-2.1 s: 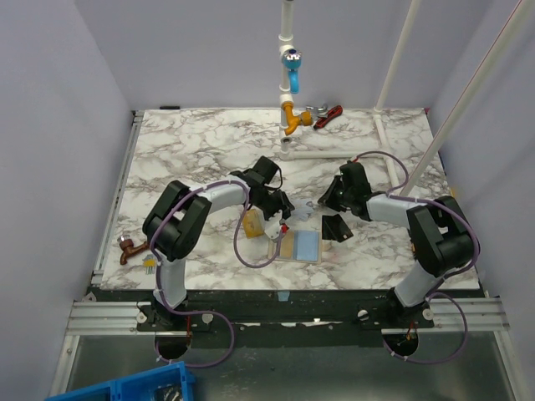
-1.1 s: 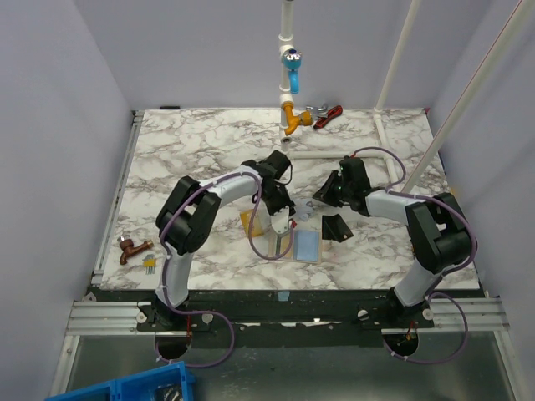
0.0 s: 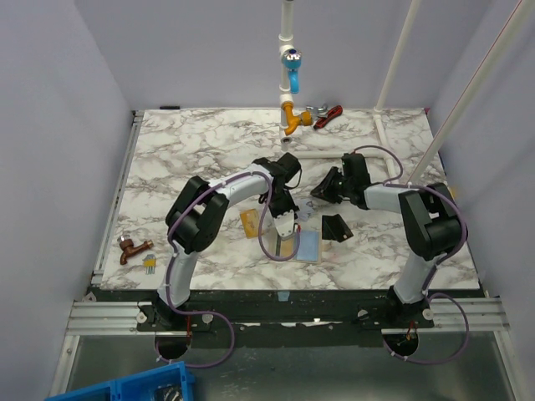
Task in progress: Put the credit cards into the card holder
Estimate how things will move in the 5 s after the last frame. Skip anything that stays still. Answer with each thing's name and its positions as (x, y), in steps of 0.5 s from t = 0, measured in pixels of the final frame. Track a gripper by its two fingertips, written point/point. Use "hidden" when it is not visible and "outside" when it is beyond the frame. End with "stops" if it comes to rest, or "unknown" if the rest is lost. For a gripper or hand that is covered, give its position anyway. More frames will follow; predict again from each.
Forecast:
tan card holder with blue sleeves: (295, 246) (295, 246) (295, 246) (295, 246) (295, 246) (295, 246) (295, 246) (296, 249) (298, 261) (300, 271) (300, 271)
robot's left gripper: (289, 213)/(286, 214) (288, 213)/(286, 214) (287, 213)/(285, 213) (288, 212)/(286, 213) (302, 201)/(298, 204) (275, 206)/(274, 213) (285, 205)/(285, 212) (247, 185)/(250, 192) (243, 193)/(247, 200) (269, 201)/(273, 208) (270, 208)/(276, 213)
robot's right gripper: (312, 192)/(315, 194) (309, 197)/(311, 199) (311, 202)/(313, 204) (311, 206)/(313, 208) (315, 194)/(318, 196) (302, 202)/(306, 203) (300, 202)/(304, 203) (292, 230)/(296, 230) (302, 250)/(306, 250) (294, 188)/(299, 189) (293, 196)/(297, 197)

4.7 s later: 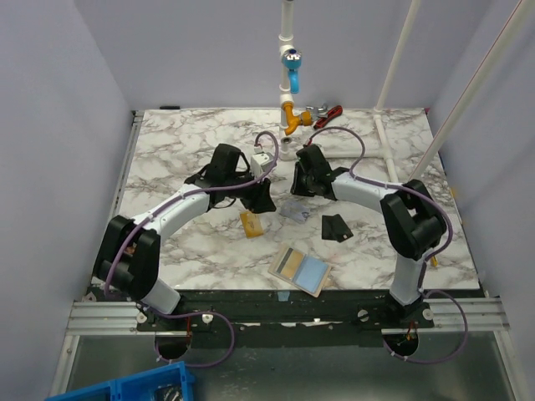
robot's left gripper: (271, 202)/(276, 208) (270, 209)/(276, 214) (274, 217)/(280, 221) (281, 207)/(286, 211) (284, 211)/(289, 215) (285, 214)/(289, 218) (281, 213)/(286, 218) (289, 218)/(293, 224) (294, 224)/(297, 229) (281, 211)/(286, 217) (281, 211)/(286, 218)
robot's right gripper: (292, 190)/(297, 191) (296, 203)/(301, 204) (296, 220)/(301, 221) (299, 210)/(304, 211) (300, 214)/(307, 216) (299, 216)/(305, 218) (298, 220)/(303, 223) (300, 218)/(305, 221) (302, 220)/(306, 223) (304, 220)/(308, 222) (302, 199)/(309, 202)

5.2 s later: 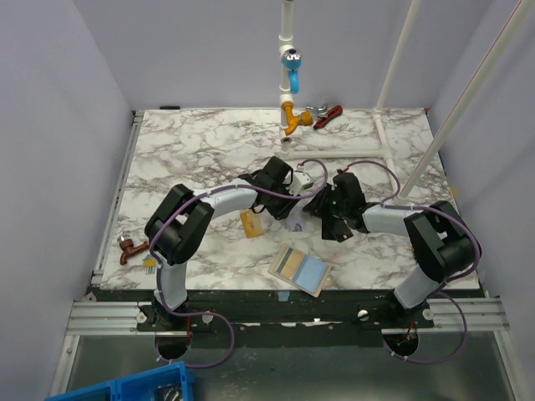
robot's right gripper: (305, 208)/(311, 212) (304, 211)/(309, 215) (305, 216)/(311, 220) (304, 219)/(310, 223) (303, 220)/(309, 224) (300, 220)/(305, 224) (302, 218)/(306, 222) (304, 220)/(308, 223) (304, 222)/(308, 225) (300, 223)/(304, 226) (299, 227)/(299, 227)

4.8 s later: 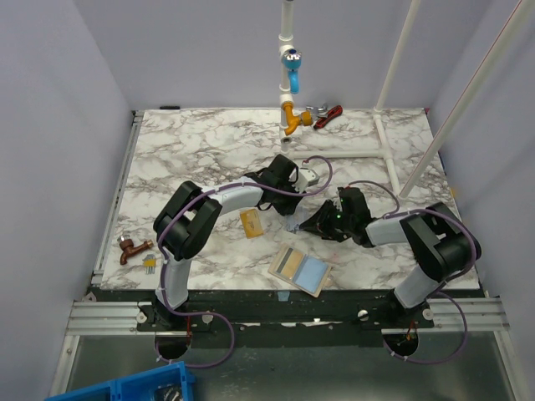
silver credit card: (295, 218) (294, 216) (298, 210) (295, 200) (291, 191) (286, 181) (278, 177) (272, 177) (271, 178) (265, 180) (265, 182)
robot's left gripper: (291, 211)/(293, 214) (284, 211)/(293, 221) (265, 199)/(280, 211) (235, 177)/(252, 198) (236, 187)/(254, 204) (251, 182)/(263, 188) (258, 181)/(263, 180) stops
robot's right gripper: (301, 226)/(302, 227) (301, 222)/(301, 222) (304, 217)/(304, 217) (303, 207)/(303, 207) (299, 203)/(299, 203) (295, 194)/(295, 194) (286, 189)/(286, 189) (279, 189)/(279, 189) (278, 191)/(278, 191) (272, 193)/(272, 194) (267, 184)/(268, 184)

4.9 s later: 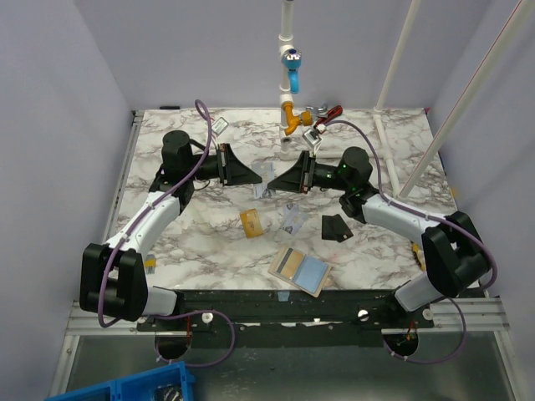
silver credit card: (264, 180) (269, 192) (297, 245) (320, 277) (329, 289) (326, 287) (323, 286) (319, 281) (311, 271) (306, 266) (308, 273)
robot's left gripper: (262, 177)/(262, 177) (263, 182)/(264, 182) (277, 216)/(283, 220) (283, 236)/(287, 242) (283, 237)/(286, 243) (282, 238)/(285, 243) (282, 238)/(285, 243) (282, 237)/(285, 242) (282, 237)/(284, 242) (282, 233)/(283, 239) (285, 253)/(285, 259)
robot's right gripper: (268, 185)/(269, 185) (267, 185)/(267, 185) (300, 248)/(300, 248) (325, 281)/(325, 281) (331, 287)/(331, 287) (329, 287)/(329, 287) (326, 284)/(326, 284) (321, 278)/(321, 278) (315, 270)/(315, 270) (306, 264)/(306, 264) (313, 273)/(313, 273)

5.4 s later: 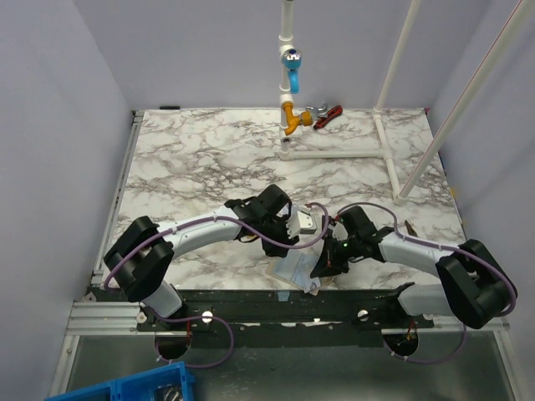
tan card holder with blue sleeves: (298, 269) (291, 259) (290, 255) (289, 254) (294, 257) (301, 260) stops
silver credit card: (309, 278) (303, 259) (302, 254) (303, 253) (304, 253) (306, 253) hidden hidden hidden hidden hidden
robot's left gripper: (285, 250)/(286, 256) (283, 247)/(285, 254) (277, 246)/(280, 252) (265, 240)/(271, 246) (275, 246)/(279, 250) (282, 250)/(285, 255) (292, 268)/(291, 274) (285, 262)/(284, 267) (277, 269)/(274, 275) (278, 275)/(278, 276) (280, 279)/(280, 279)
robot's right gripper: (312, 275)/(312, 275) (302, 253)/(302, 253) (303, 255)/(303, 255) (304, 251)/(304, 251) (305, 250)/(305, 250) (308, 252)/(308, 252) stops

